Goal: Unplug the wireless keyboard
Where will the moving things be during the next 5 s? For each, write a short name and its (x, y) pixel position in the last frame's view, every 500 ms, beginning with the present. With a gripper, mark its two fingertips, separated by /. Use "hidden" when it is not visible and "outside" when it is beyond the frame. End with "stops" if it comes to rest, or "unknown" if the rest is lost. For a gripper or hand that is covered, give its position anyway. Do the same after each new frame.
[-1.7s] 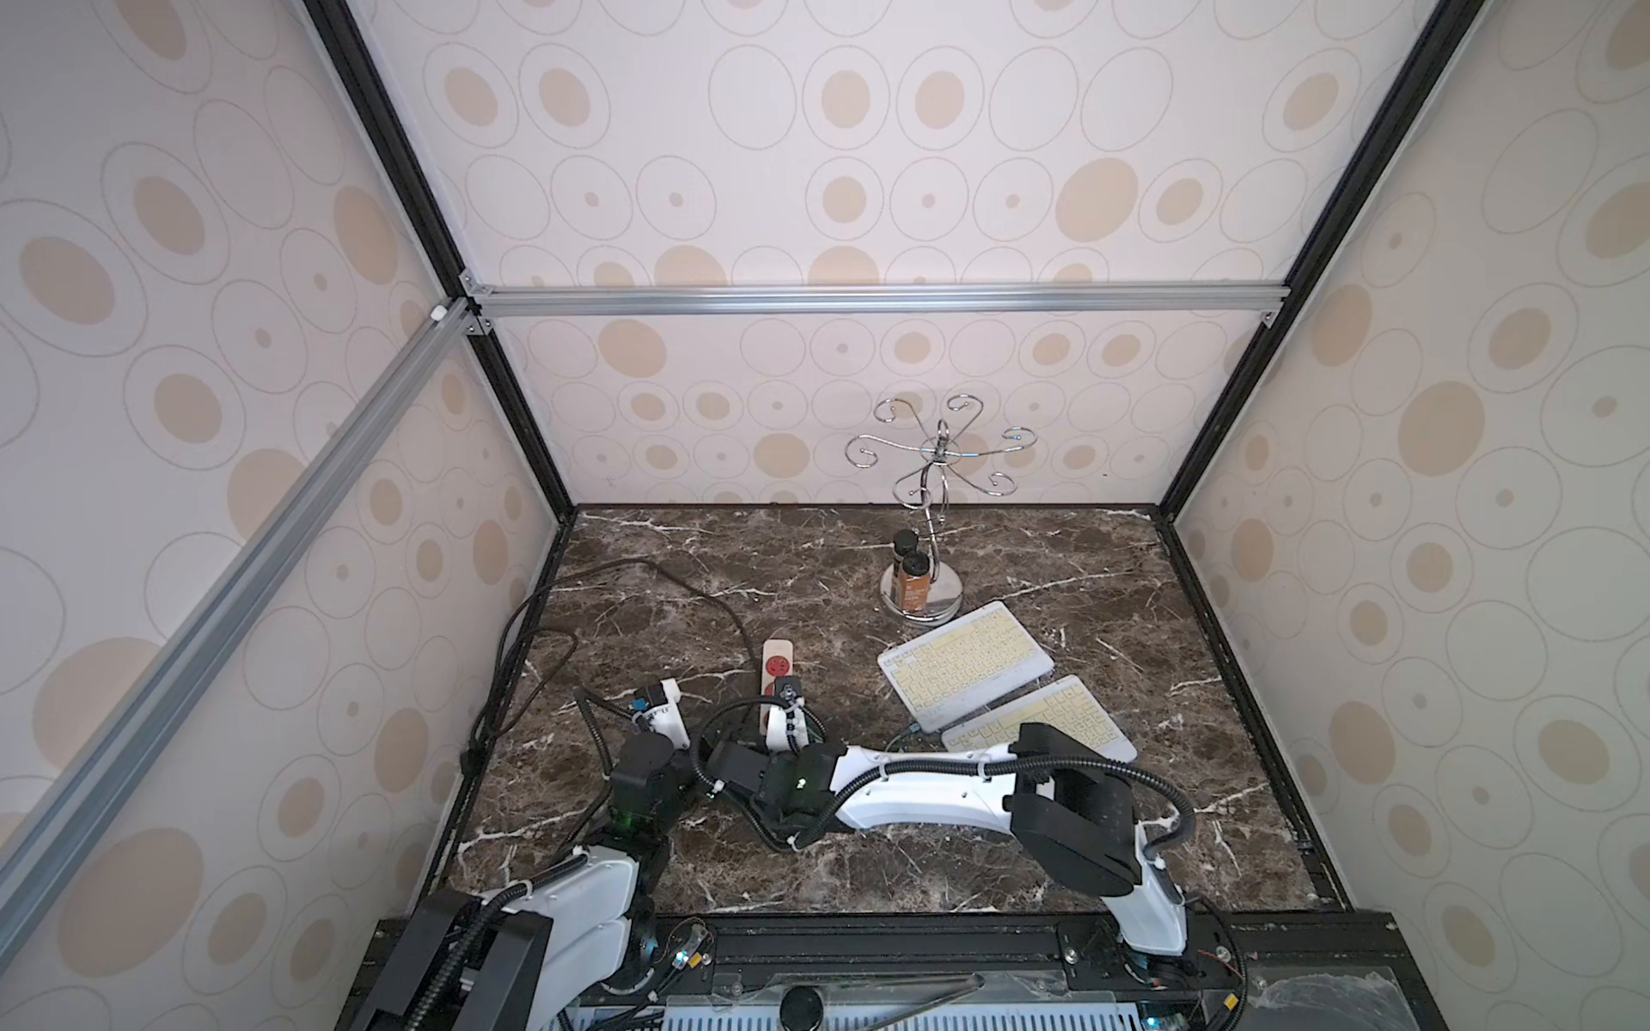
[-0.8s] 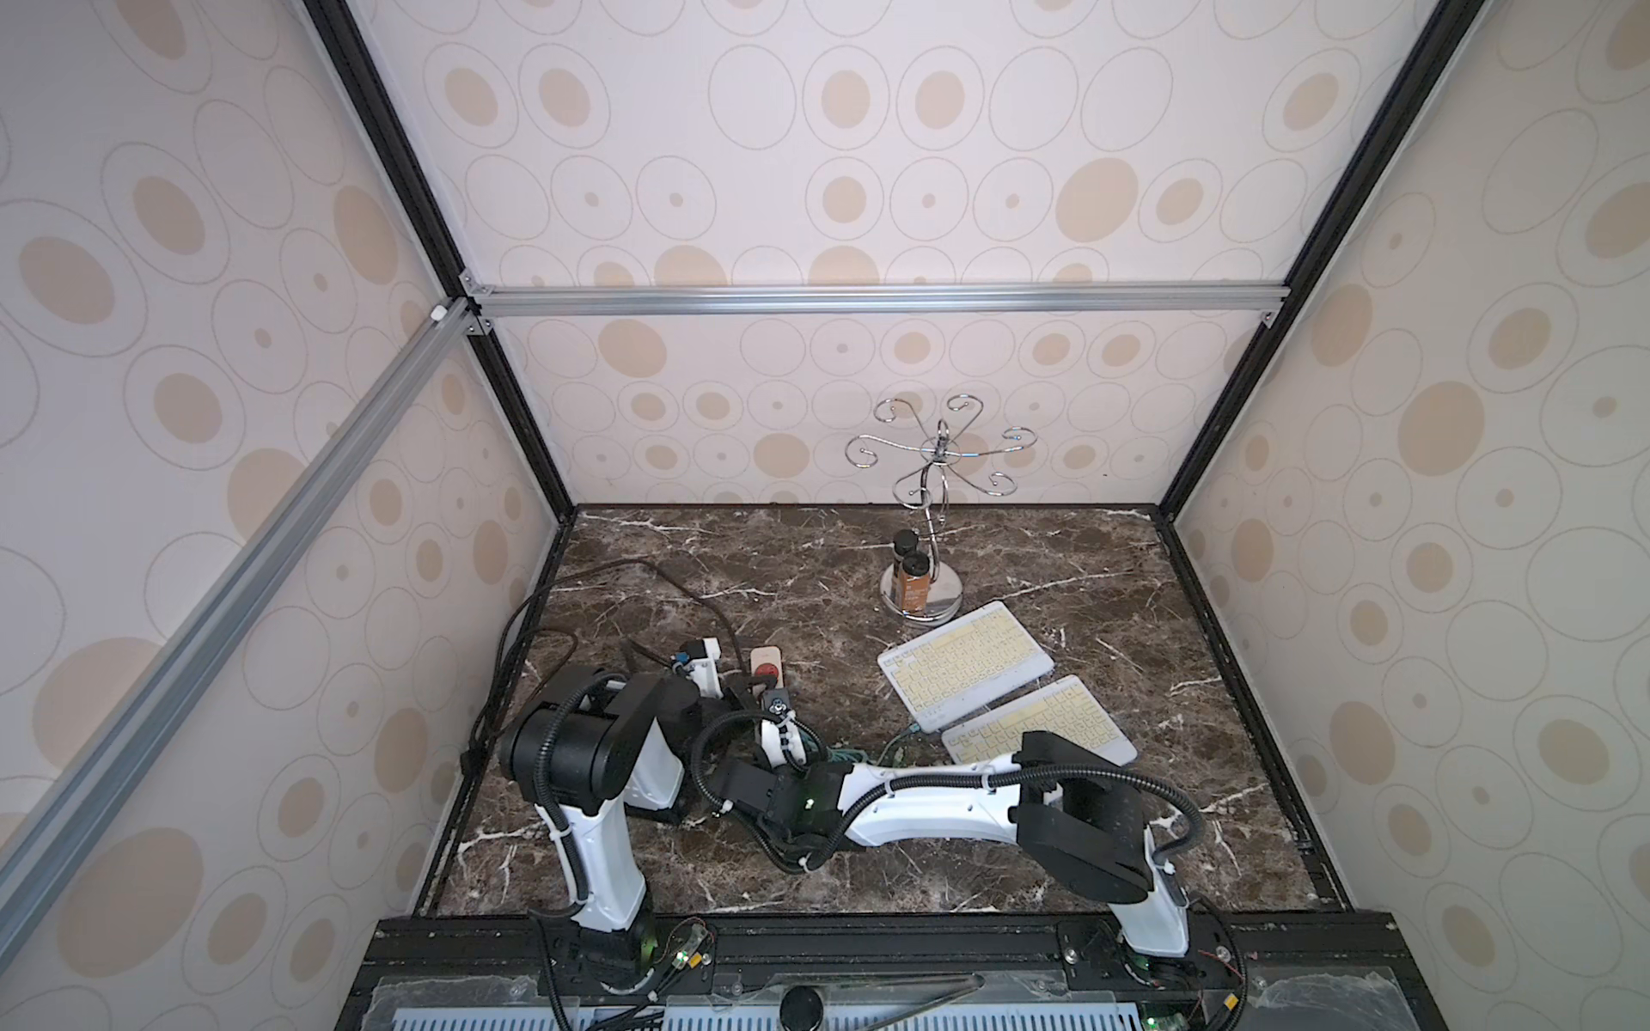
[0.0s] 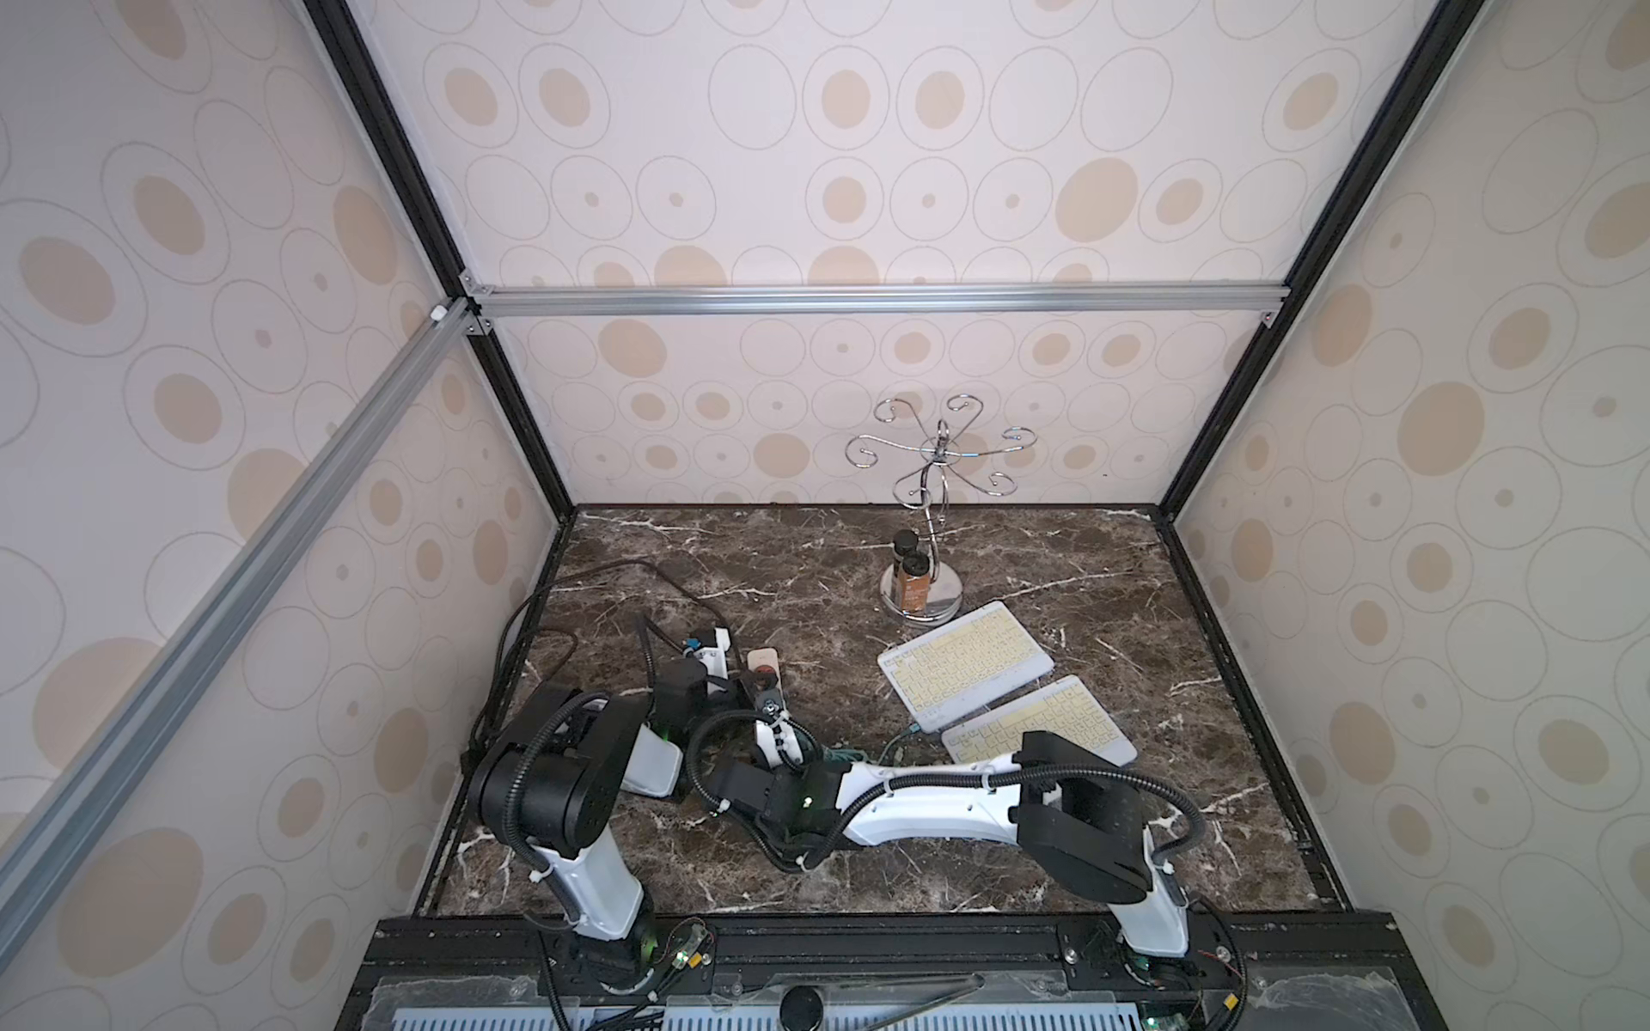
left gripper: (750, 678)/(771, 701) (750, 678)/(773, 698) (750, 678)/(774, 696) (750, 678)/(774, 696) (750, 678)/(774, 696) (750, 678)/(774, 696) (750, 678)/(774, 696) (750, 680)/(774, 698) (738, 691)/(758, 721) (710, 701)/(731, 740) (688, 699)/(715, 744)
right gripper: (758, 766)/(792, 766) (758, 766)/(792, 766) (758, 766)/(792, 766) (758, 765)/(792, 765) (758, 764)/(792, 764) (758, 763)/(792, 763) (758, 765)/(792, 765) (761, 769)/(795, 769) (791, 776)/(824, 776) (846, 786)/(880, 786) (876, 797)/(909, 797)

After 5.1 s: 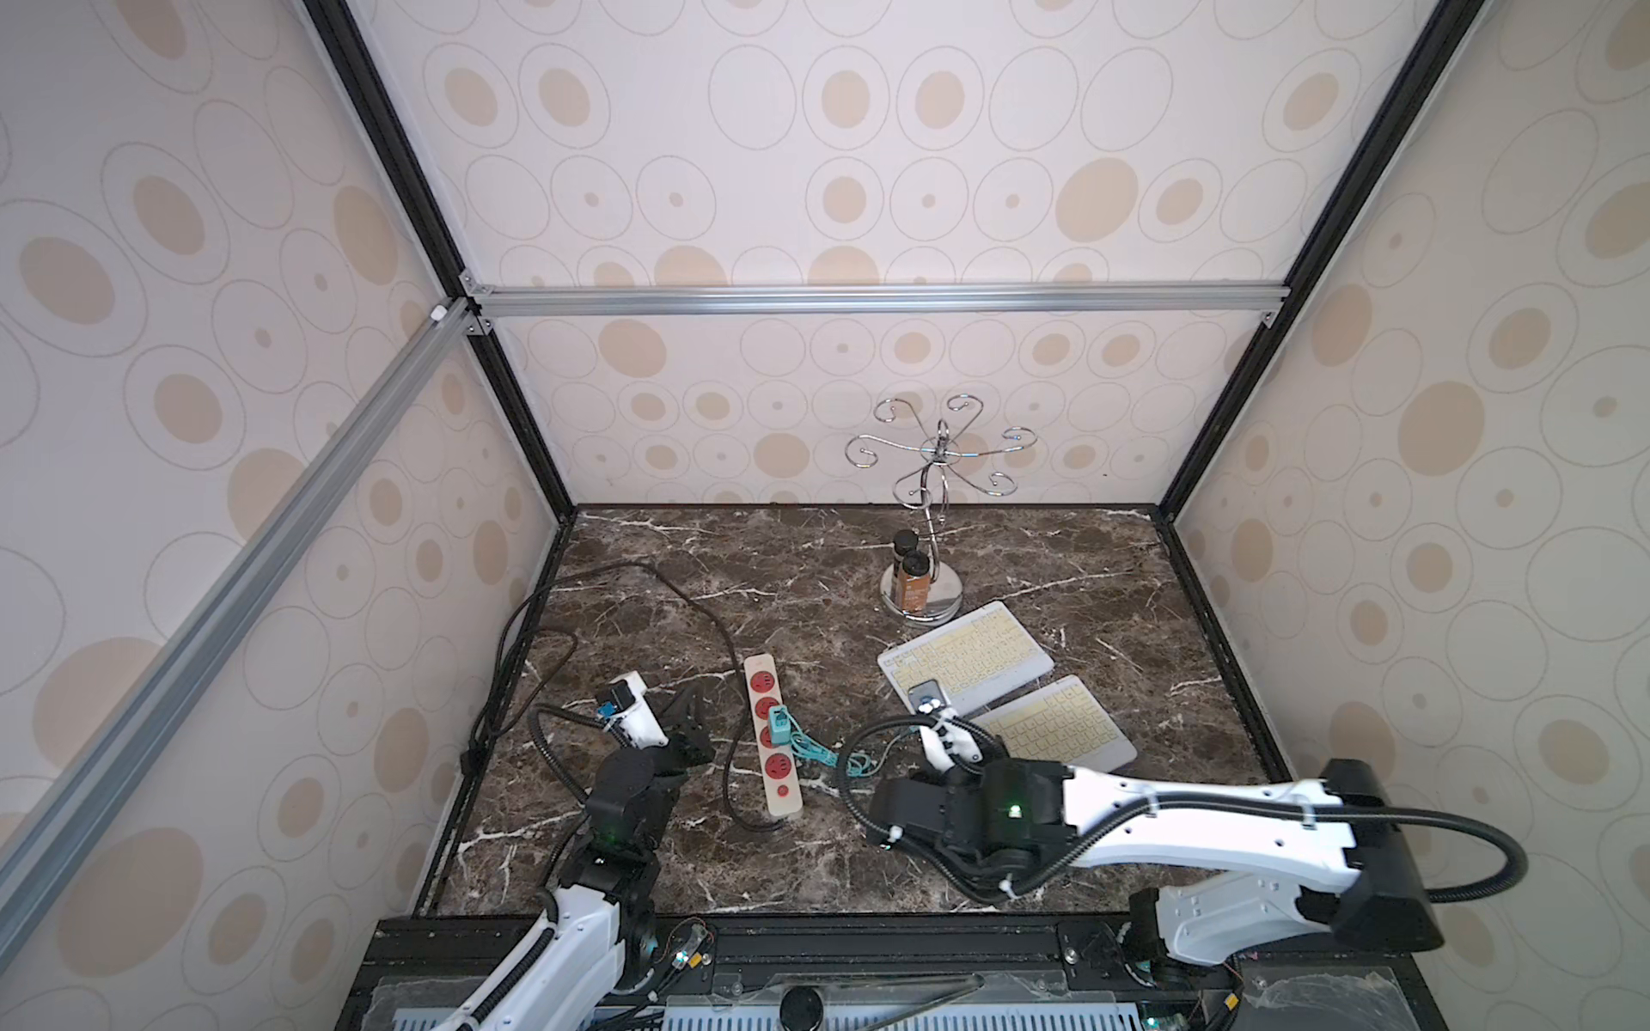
left gripper: (683, 699)/(712, 745) (680, 695)/(708, 745) (677, 693)/(706, 745) (676, 693)/(706, 745) (678, 693)/(708, 744) (688, 691)/(718, 740) (709, 684)/(736, 730) (772, 699)/(792, 731) (836, 715)/(849, 732) (881, 729)/(893, 740) (901, 731)/(914, 742)
right gripper: (882, 799)/(915, 799) (840, 807)/(873, 807) (818, 813)/(852, 813) (826, 817)/(861, 817) (825, 820)/(865, 820) (803, 815)/(850, 815) (817, 789)/(863, 791) (905, 754)/(936, 767) (993, 718)/(1010, 742) (1021, 699)/(1031, 729) (1016, 696)/(1026, 727)

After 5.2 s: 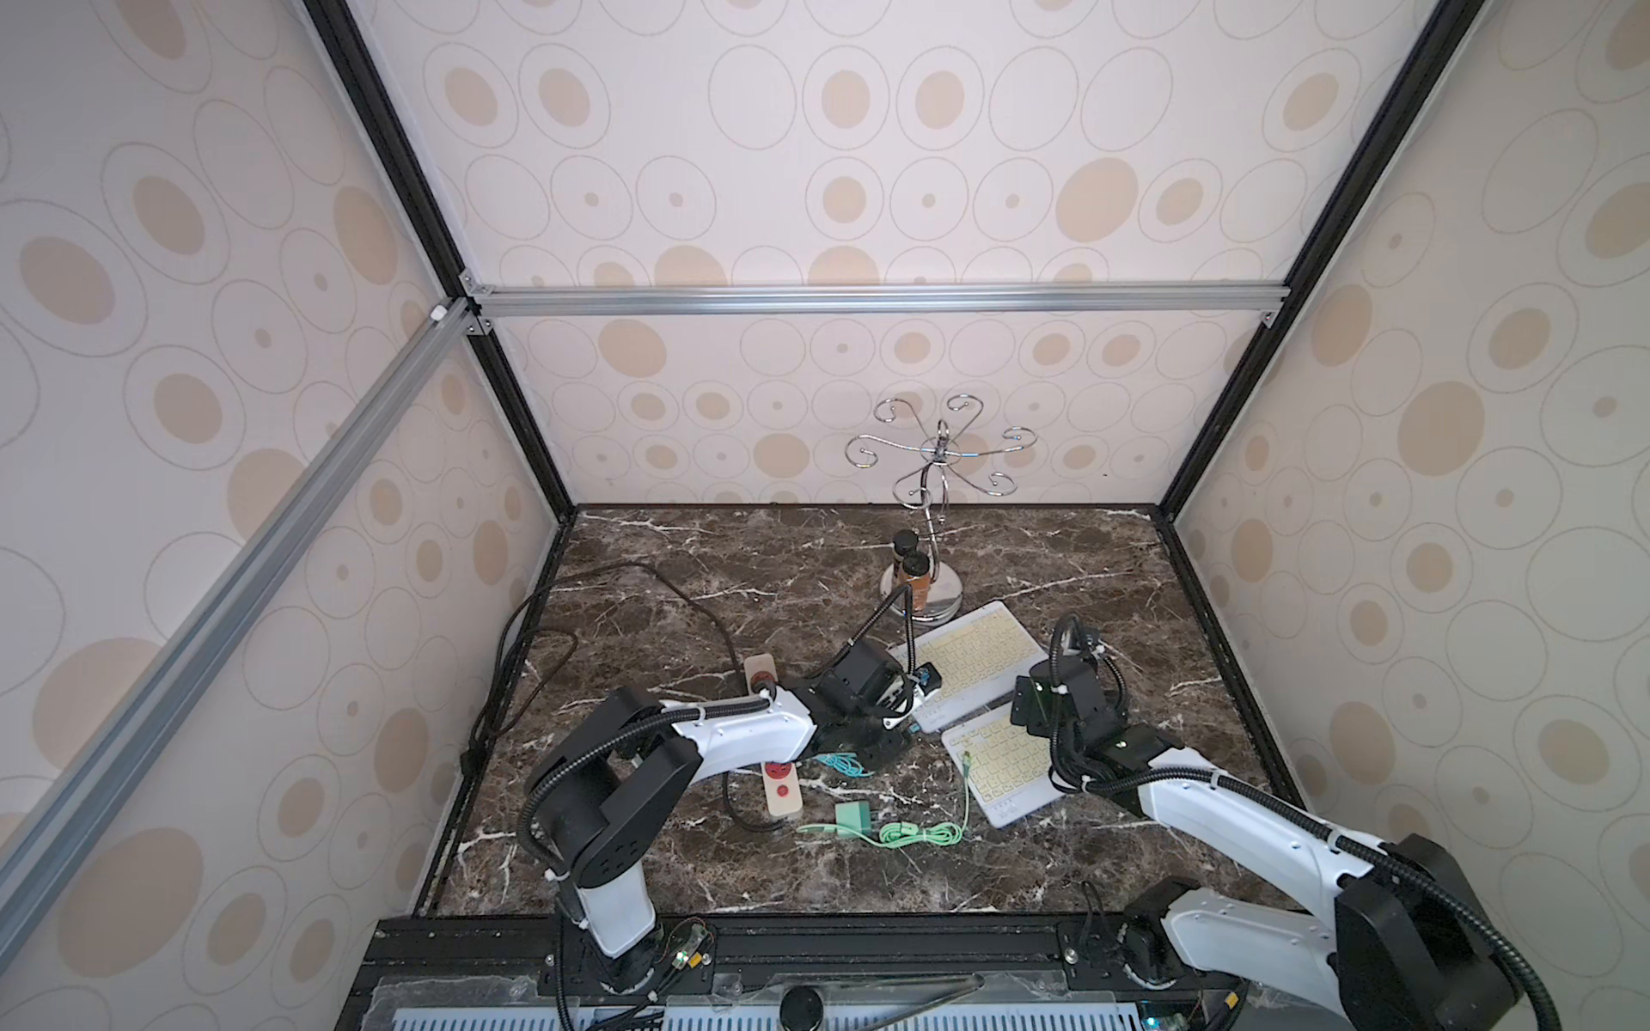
right gripper: (1016, 696)/(1026, 727) (1016, 696)/(1026, 727) (1016, 696)/(1026, 727) (1016, 696)/(1026, 727) (1016, 696)/(1026, 727) (1013, 688)/(1008, 724) (988, 685)/(987, 722) (962, 682)/(965, 720) (949, 678)/(958, 717) (953, 677)/(962, 708) (964, 672)/(971, 697)

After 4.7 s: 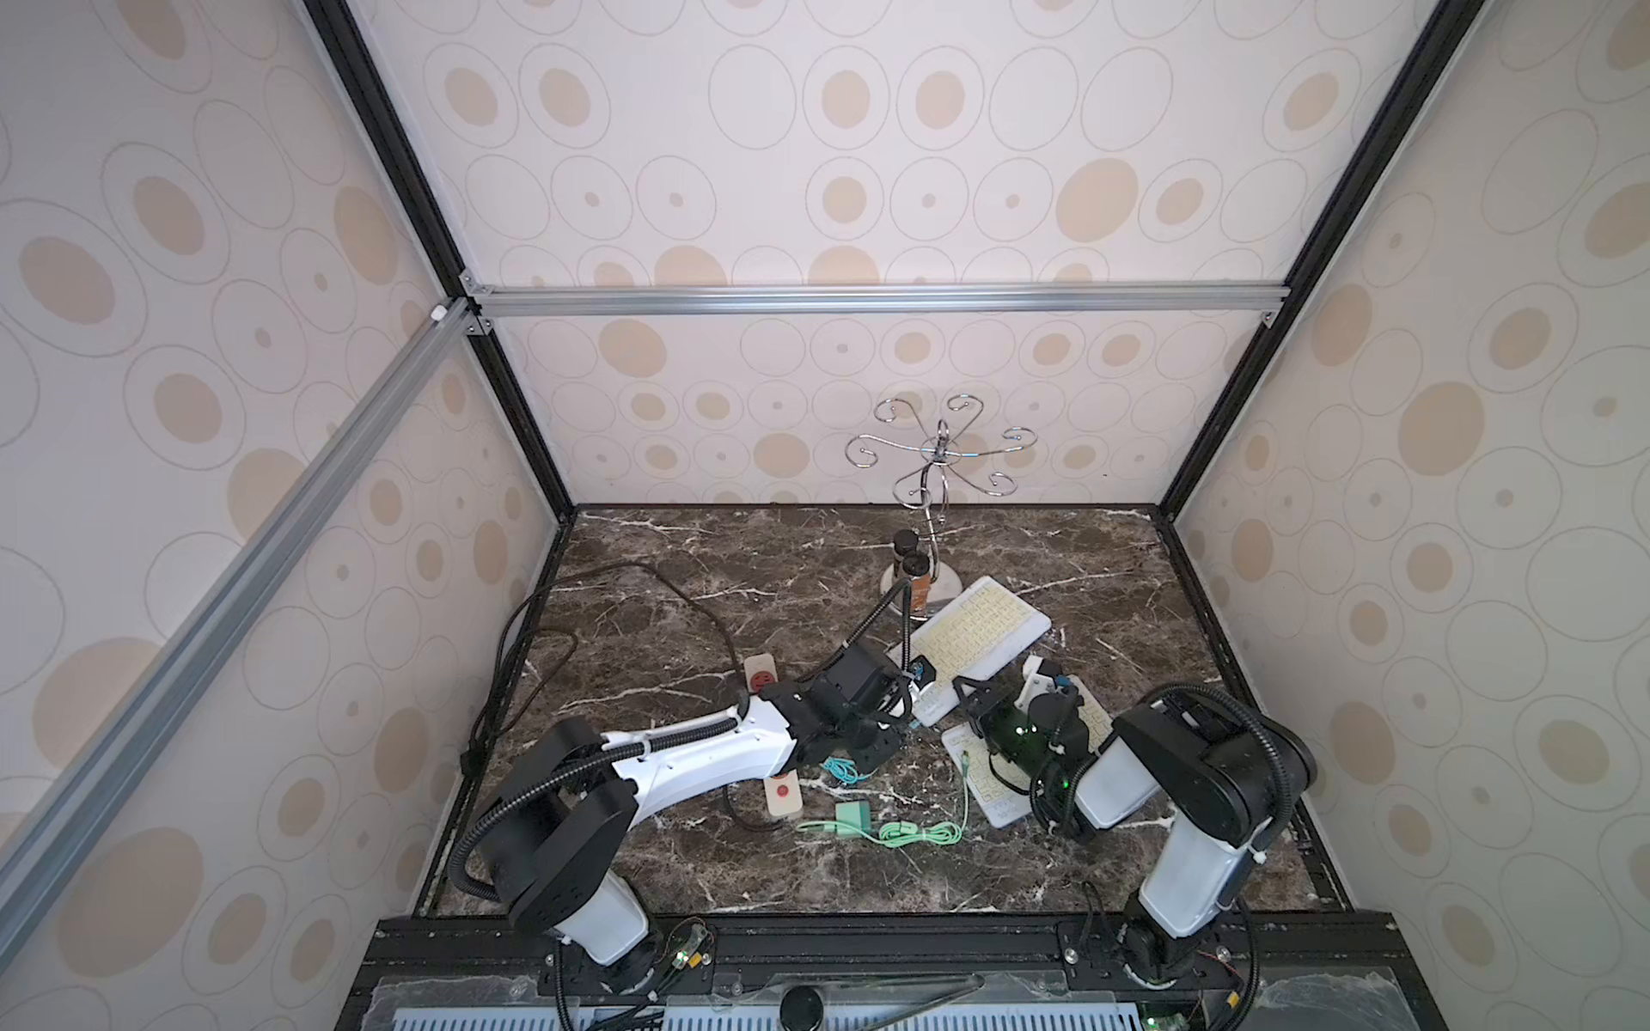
white keyboard with pale yellow keys: (969, 650) (985, 632) (1000, 614) (1007, 604) (1010, 597) (1010, 597) (1014, 598) (1012, 592) (1009, 594) (1014, 597) (1022, 605)
left gripper: (907, 719)/(918, 729) (913, 707)/(924, 718) (919, 696)/(930, 706) (924, 692)/(935, 702) stops
right gripper: (957, 678)/(964, 704) (968, 667)/(976, 692) (980, 657)/(988, 680) (987, 650)/(994, 674) (991, 644)/(997, 670) (989, 644)/(997, 670) (993, 646)/(1001, 672) (991, 641)/(999, 667) (990, 643)/(998, 669) (994, 646)/(1002, 672) (1001, 653)/(1007, 679)

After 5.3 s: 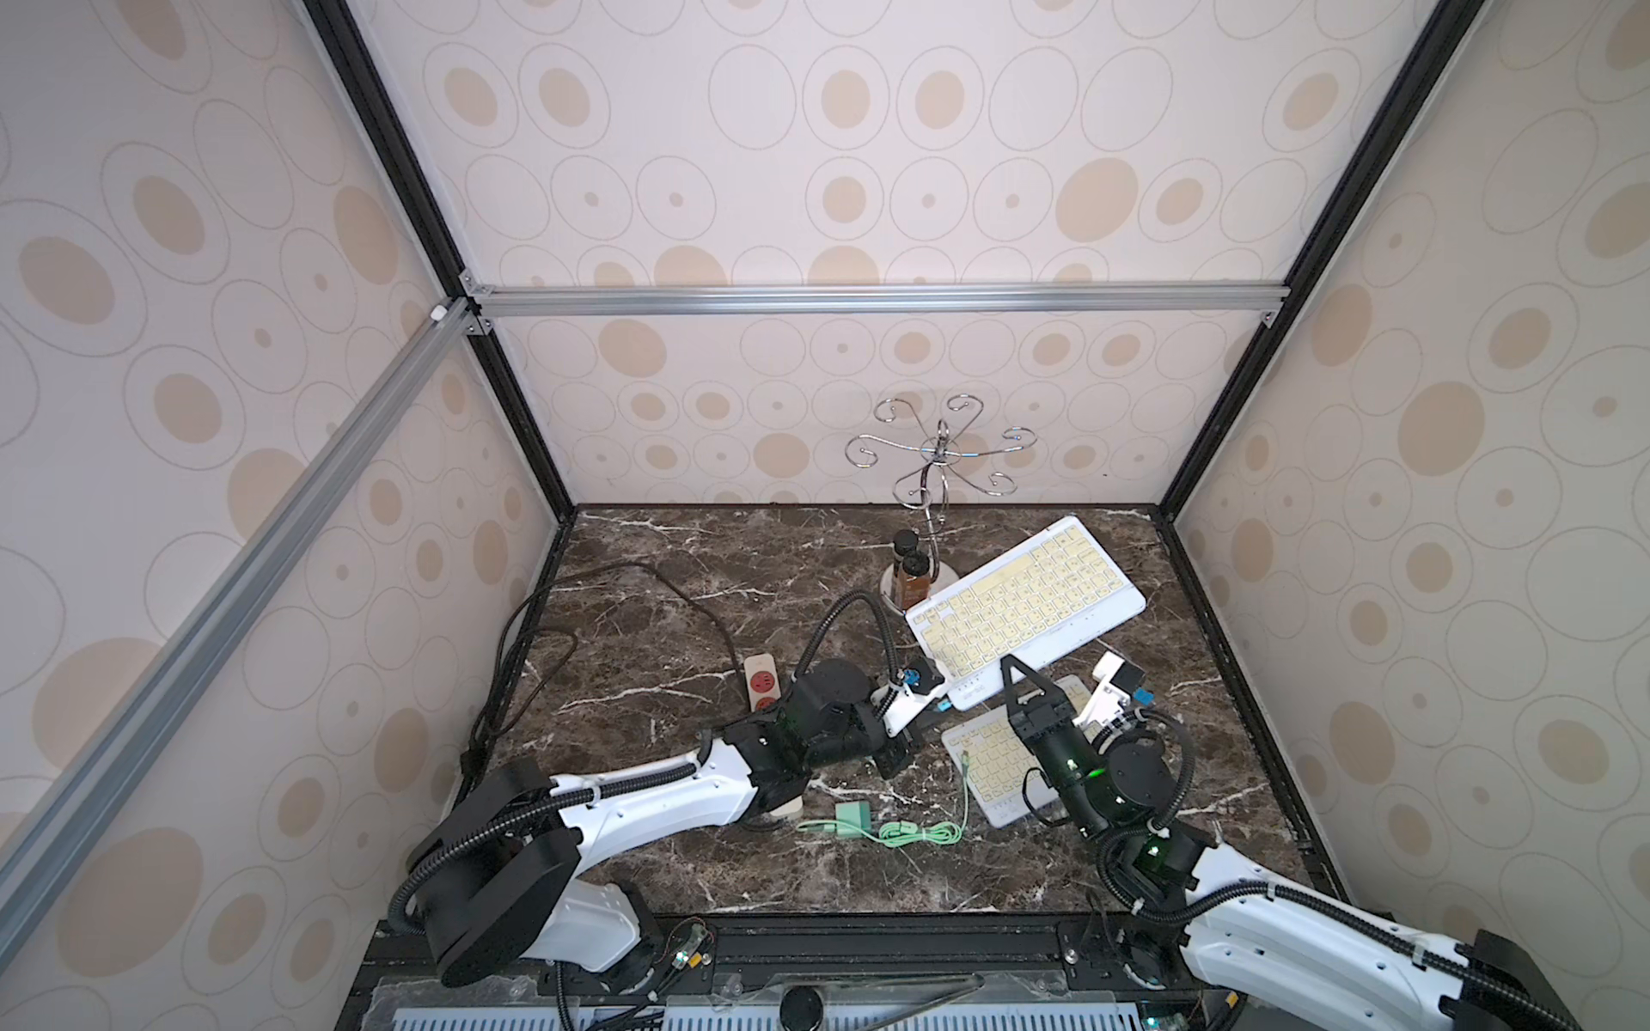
white keyboard with pale yellow keys: (1026, 611) (1031, 624) (1039, 636) (1079, 646) (1052, 666) (1008, 672) (982, 675) (972, 665) stops
right gripper: (1006, 657)/(1011, 683) (1013, 665)/(1018, 691) (1020, 671)/(1024, 696) (1044, 677)/(1041, 702) (1024, 693)/(1020, 717) (987, 693)/(983, 719) (965, 692)/(963, 716) (957, 682)/(958, 711) (959, 664)/(963, 707) (971, 662)/(979, 706) (980, 661)/(986, 705)

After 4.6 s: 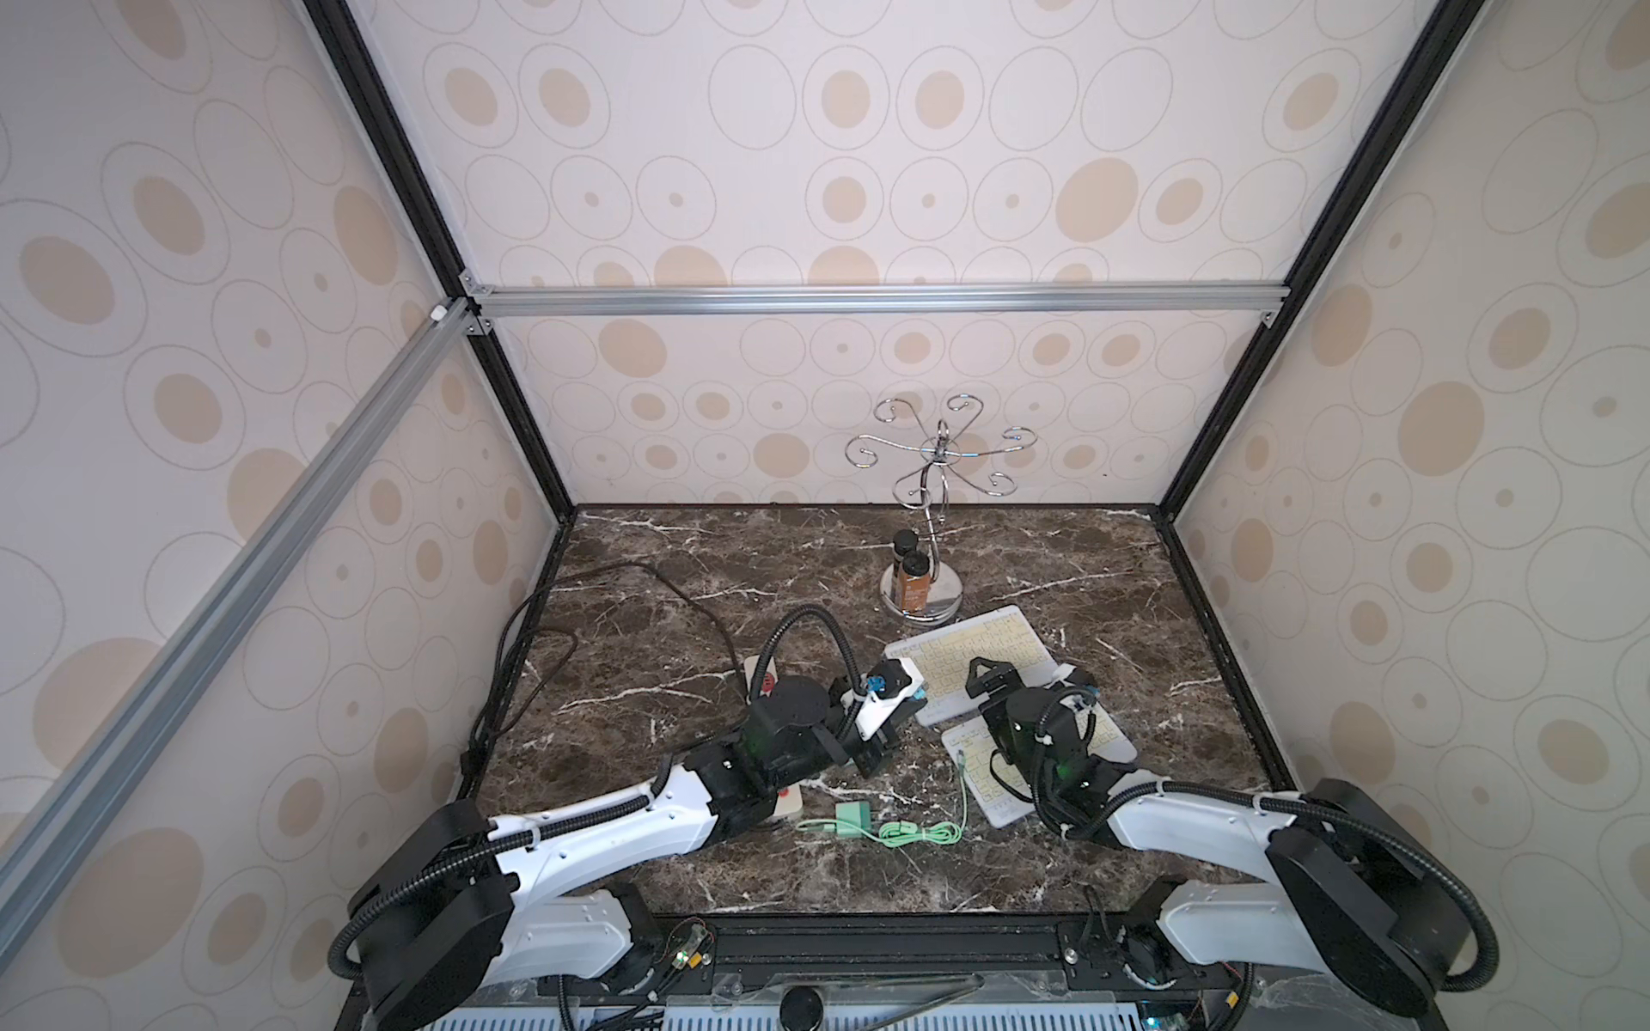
left gripper: (910, 699)/(920, 709) (926, 714)/(936, 725) (938, 726)/(950, 738) (921, 722)/(937, 744) (836, 713)/(855, 736) (764, 669)/(788, 677) (755, 665)/(784, 674) stops
right gripper: (974, 662)/(982, 706) (982, 661)/(987, 705) (988, 661)/(991, 705) (980, 667)/(983, 711) (918, 684)/(922, 728) (825, 719)/(834, 753) (811, 731)/(829, 745) (797, 743)/(823, 736) (780, 740)/(811, 729) (766, 733)/(799, 724) (767, 729)/(796, 722)

